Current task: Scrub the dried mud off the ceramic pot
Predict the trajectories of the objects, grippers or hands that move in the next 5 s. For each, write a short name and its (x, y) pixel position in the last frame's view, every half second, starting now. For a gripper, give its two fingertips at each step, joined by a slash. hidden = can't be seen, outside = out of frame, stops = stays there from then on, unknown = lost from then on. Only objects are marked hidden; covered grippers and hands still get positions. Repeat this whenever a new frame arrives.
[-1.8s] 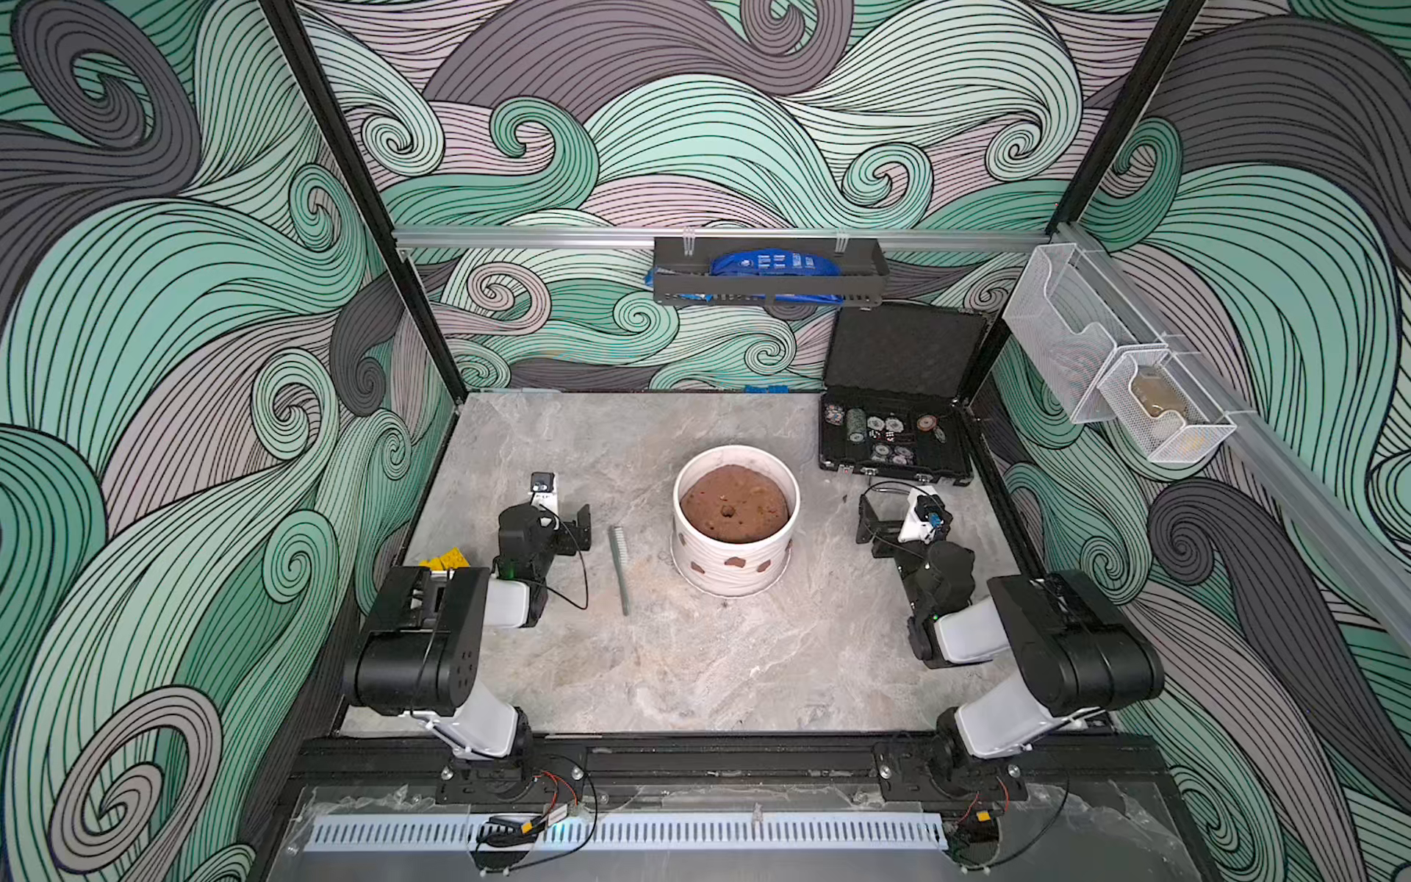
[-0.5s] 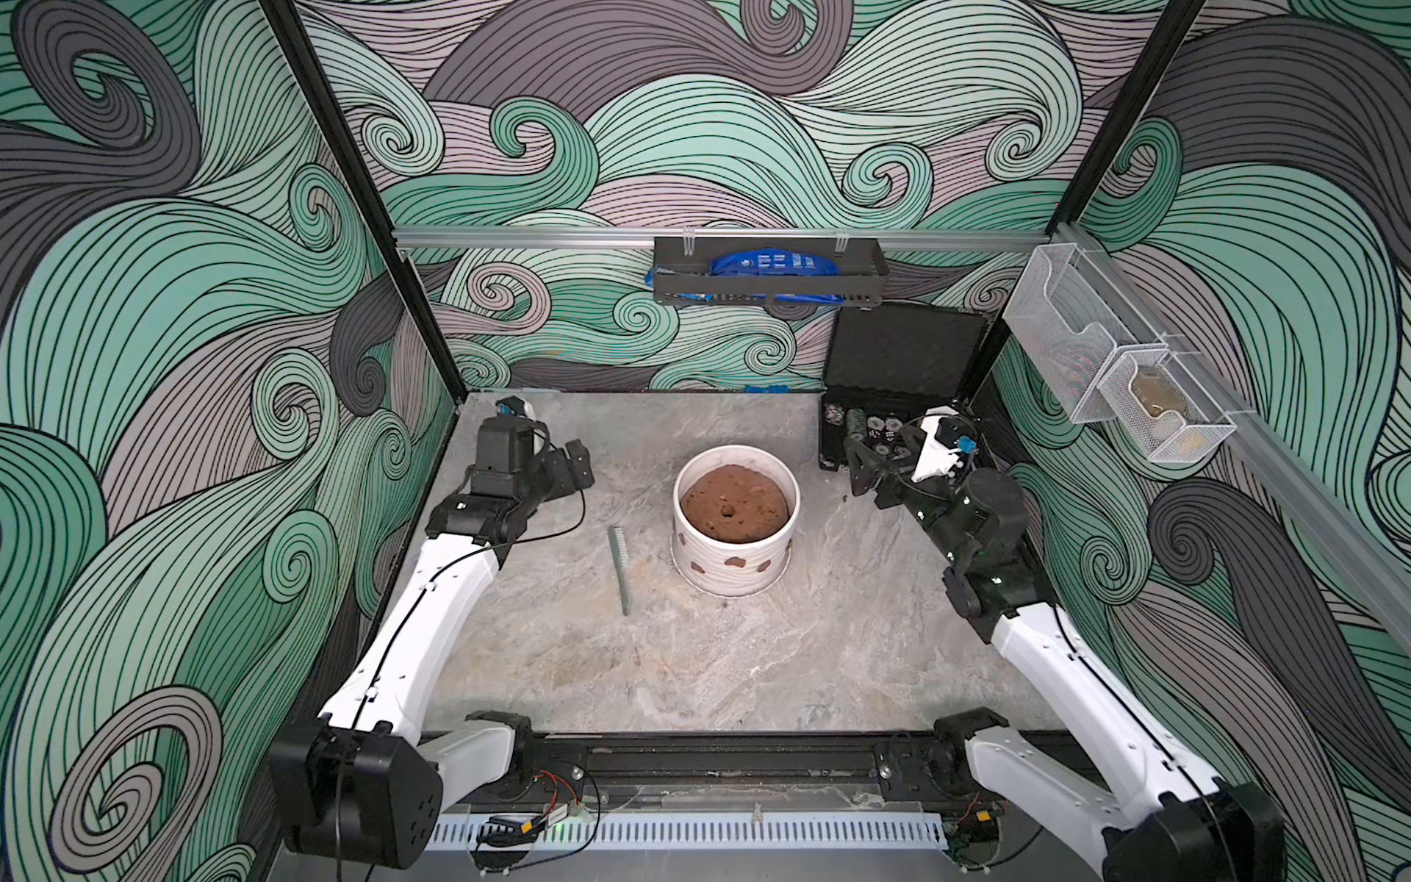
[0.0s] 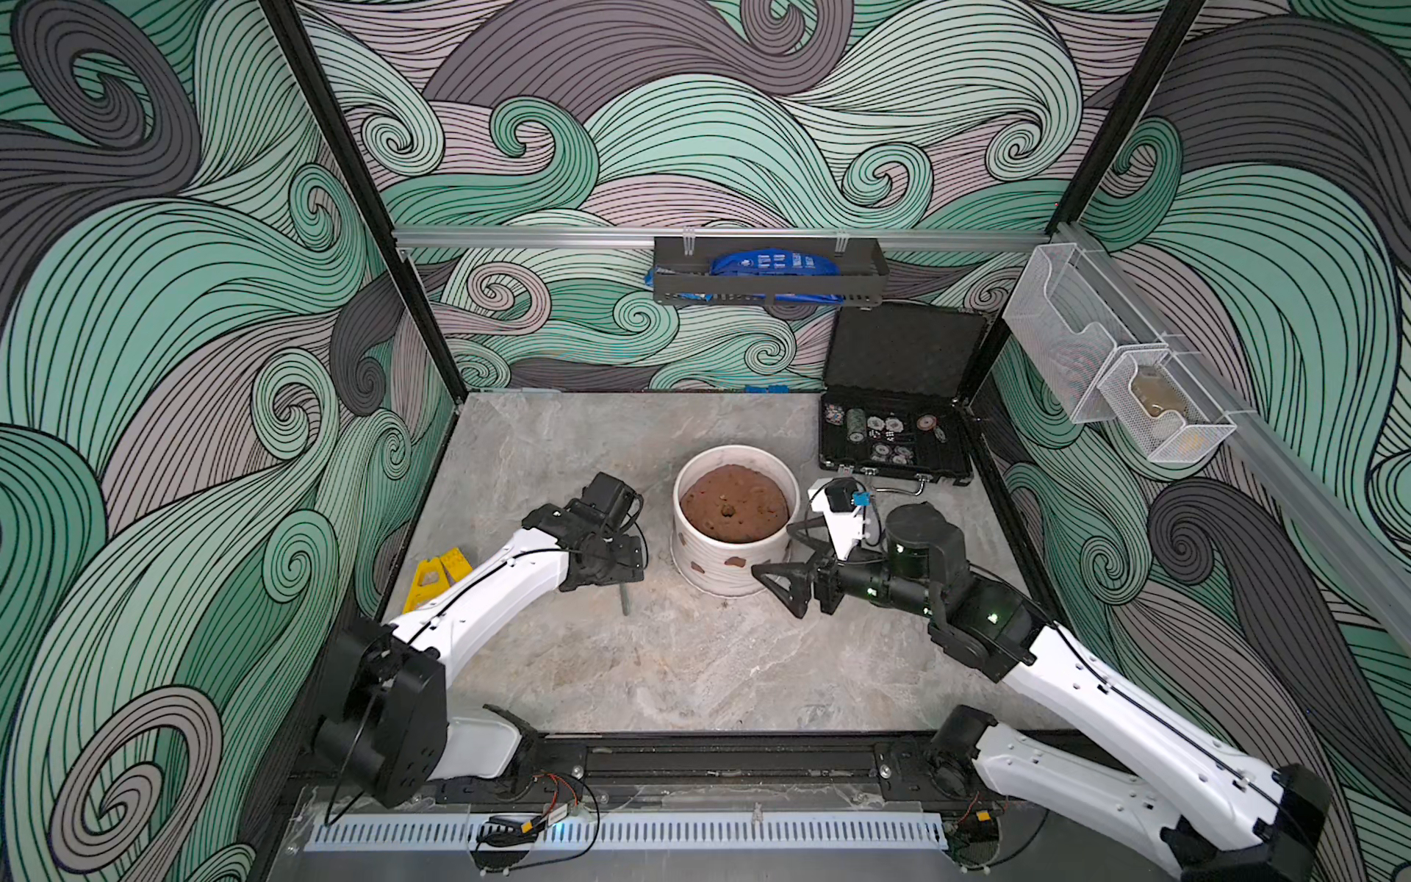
teal scrub brush: (620, 569) (620, 569) (617, 569) hidden hidden (703, 415) (719, 413) (732, 414) (738, 400) (733, 406) (725, 418)
robot's left gripper: (584, 575)/(633, 568) (606, 577)/(627, 574) (614, 577)/(617, 577) (622, 488)/(626, 486) (660, 440)/(663, 439) (702, 427)/(705, 426) (724, 426)/(726, 426) (738, 434)/(740, 435) (714, 441)/(747, 445) (664, 406)/(713, 397) (668, 416)/(717, 402)
robot's right gripper: (753, 570)/(786, 531) (731, 611)/(764, 574) (731, 605)/(767, 571) (713, 582)/(739, 554) (710, 517)/(720, 494) (710, 494)/(713, 473) (722, 482)/(721, 469) (725, 468)/(724, 467) (729, 442)/(730, 440) stops

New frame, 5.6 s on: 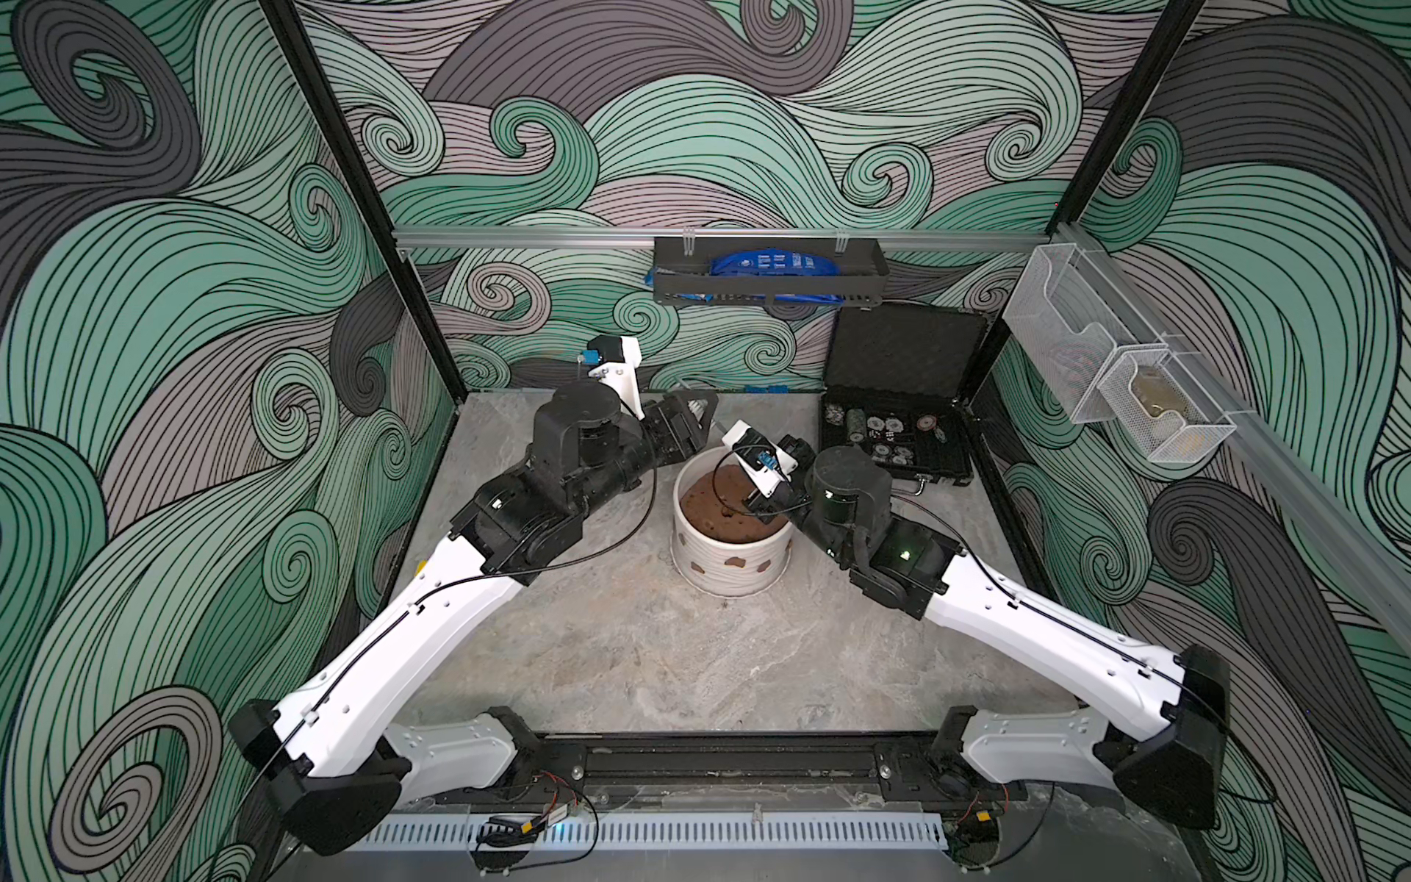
teal scrub brush: (717, 432) (711, 432) (717, 432) (724, 429) (739, 427) (753, 429) (767, 438) (772, 470) (744, 566) stops
robot's left gripper: (682, 408)/(715, 397) (704, 411)/(728, 409) (711, 412)/(731, 413) (723, 413)/(741, 416) (737, 415)/(748, 420) (749, 420)/(756, 425) (743, 419)/(758, 435) (662, 439)/(709, 445) (647, 485)/(692, 479) (658, 506)/(684, 503) (669, 498)/(678, 497)
robot's right gripper: (732, 443)/(735, 440) (732, 449)/(735, 445) (735, 452)/(738, 449) (727, 465)/(739, 448) (737, 471)/(749, 447) (754, 482)/(755, 464) (757, 479)/(757, 476) (786, 503)/(787, 500) (769, 599)/(770, 595) (773, 592)/(774, 589) (781, 596)/(783, 593)

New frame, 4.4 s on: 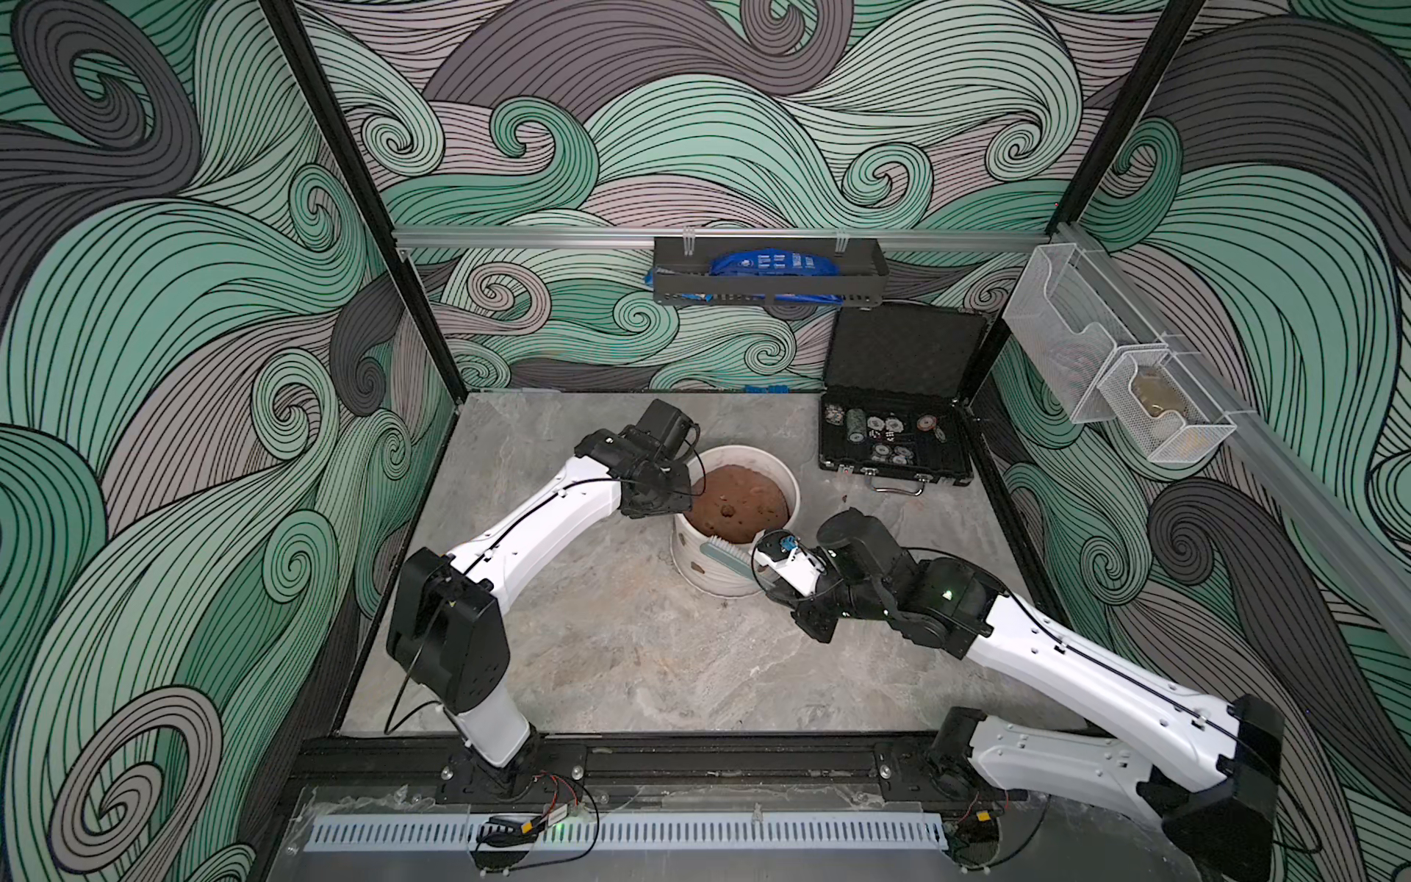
robot's left gripper: (654, 504)/(684, 500) (671, 499)/(680, 498) (668, 497)/(676, 497) (668, 495)/(676, 495) (668, 494)/(676, 495) (669, 492)/(676, 493) (672, 483)/(678, 486) (679, 480)/(685, 483) (683, 476)/(690, 481) (657, 434)/(702, 446) (644, 516)/(686, 507)

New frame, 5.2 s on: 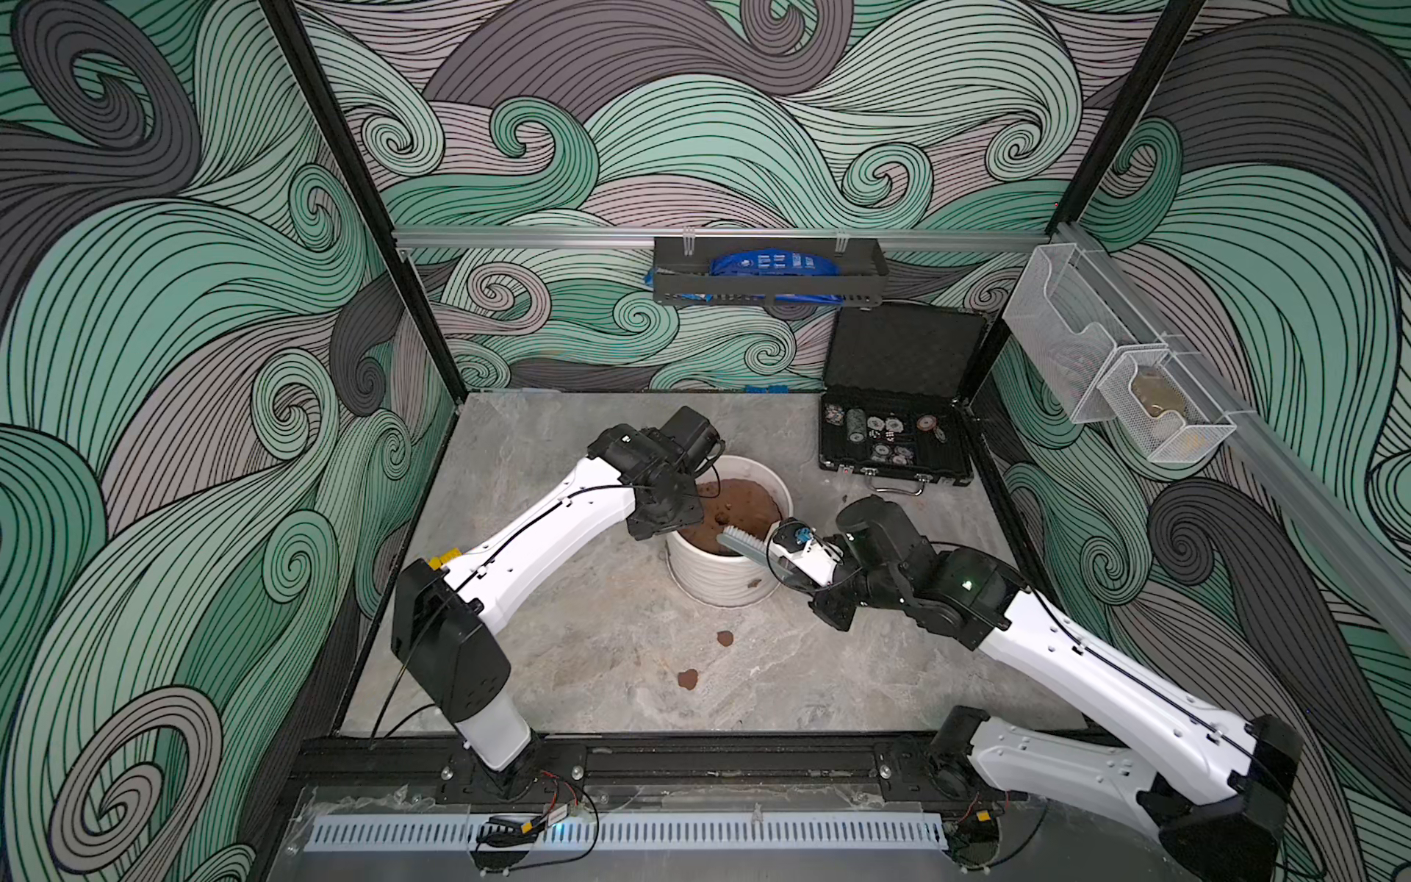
teal scrub brush: (756, 551) (755, 556) (750, 566) (744, 579) (742, 588) (745, 592) stops
robot's left gripper: (653, 526)/(687, 517) (667, 537)/(680, 533) (667, 530)/(675, 528) (673, 512)/(680, 512) (677, 503)/(684, 504) (678, 503)/(685, 504) (679, 502)/(686, 503) (681, 499)/(688, 499) (684, 489)/(691, 491) (693, 481)/(699, 484) (696, 480)/(701, 483)
robot's right gripper: (788, 581)/(789, 578) (788, 583)/(789, 580) (774, 601)/(775, 597) (773, 611)/(774, 608) (778, 612)/(779, 609) (783, 622)/(784, 619) (796, 628)/(797, 625) (793, 616)/(794, 612) stops

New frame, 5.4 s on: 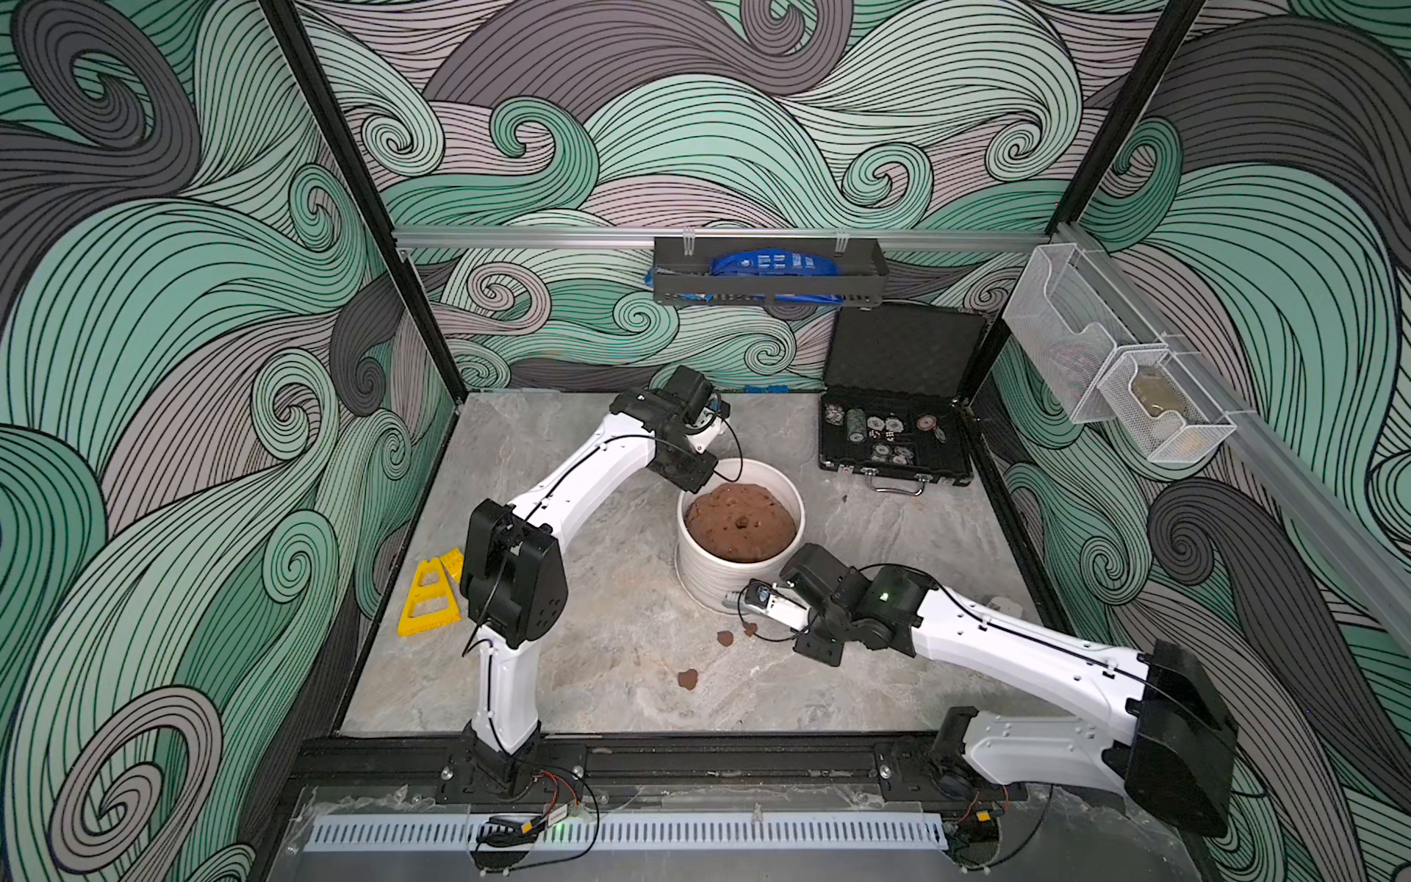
robot's left gripper: (696, 480)/(701, 483) (696, 479)/(701, 483) (693, 468)/(711, 479) (666, 460)/(708, 470) (657, 530)/(688, 528) (672, 531)/(693, 528) (676, 526)/(684, 525) (678, 514)/(686, 515) (686, 498)/(692, 500) stops

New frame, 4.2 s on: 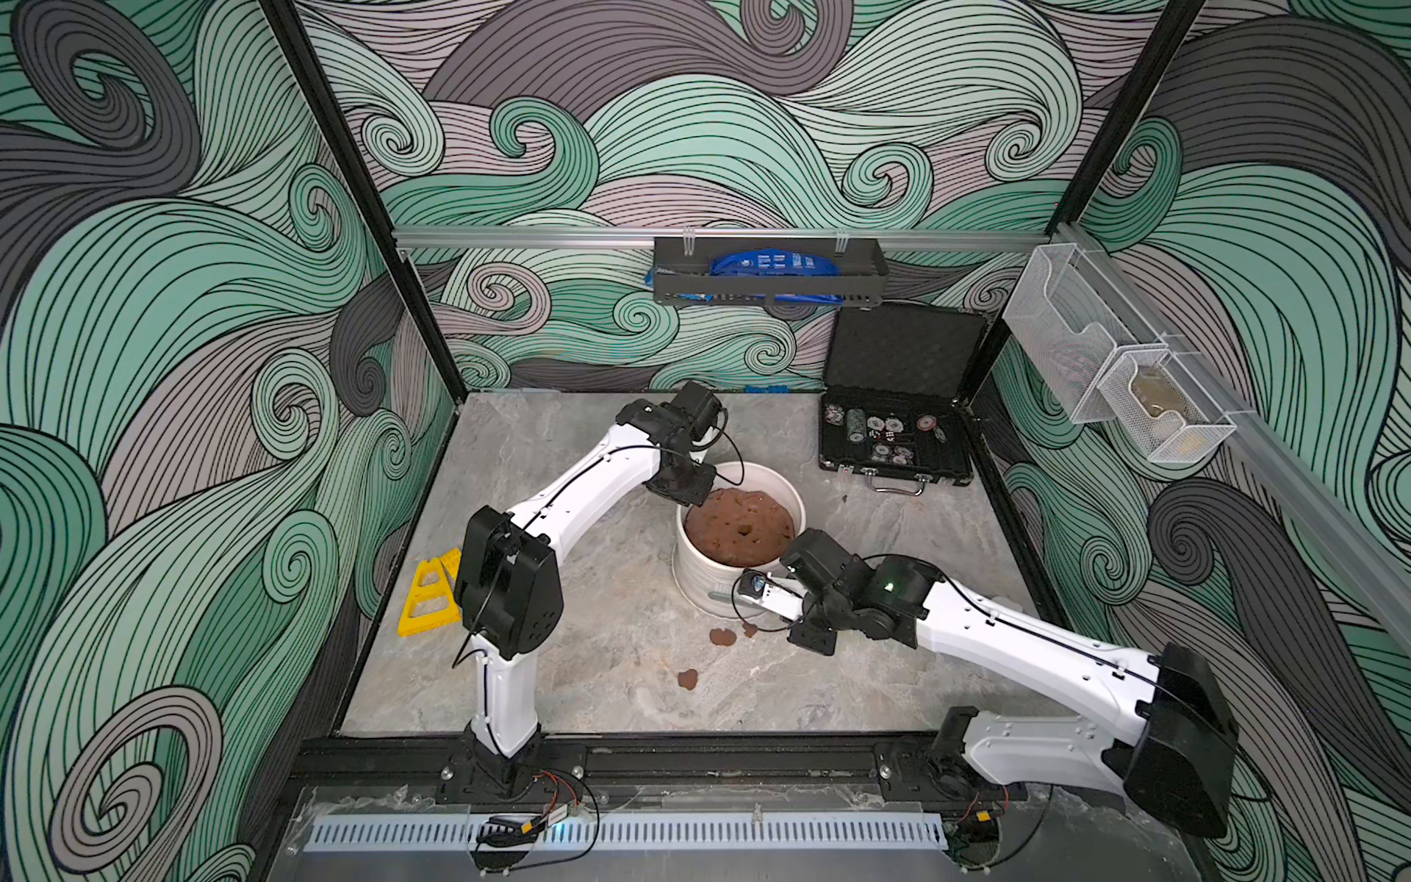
teal scrub brush: (745, 600) (742, 604) (739, 609) (734, 600) (756, 611) (761, 607) (765, 604) (772, 608) (767, 602) (760, 582) (761, 574)
robot's left gripper: (687, 496)/(693, 498) (686, 495)/(692, 497) (688, 495)/(694, 497) (688, 495)/(694, 497) (688, 493)/(694, 496) (689, 487)/(694, 490) (690, 483)/(696, 486) (692, 483)/(698, 486) (696, 474)/(711, 481) (661, 458)/(716, 469) (658, 526)/(703, 518)
robot's right gripper: (785, 617)/(785, 614) (789, 635)/(789, 632) (779, 633)/(780, 629) (775, 629)/(775, 626) (796, 641)/(797, 638) (802, 621)/(803, 618) (805, 622)/(806, 619) (816, 641)/(817, 638) (801, 627)/(802, 624) (796, 612)/(798, 609) (793, 599)/(794, 595)

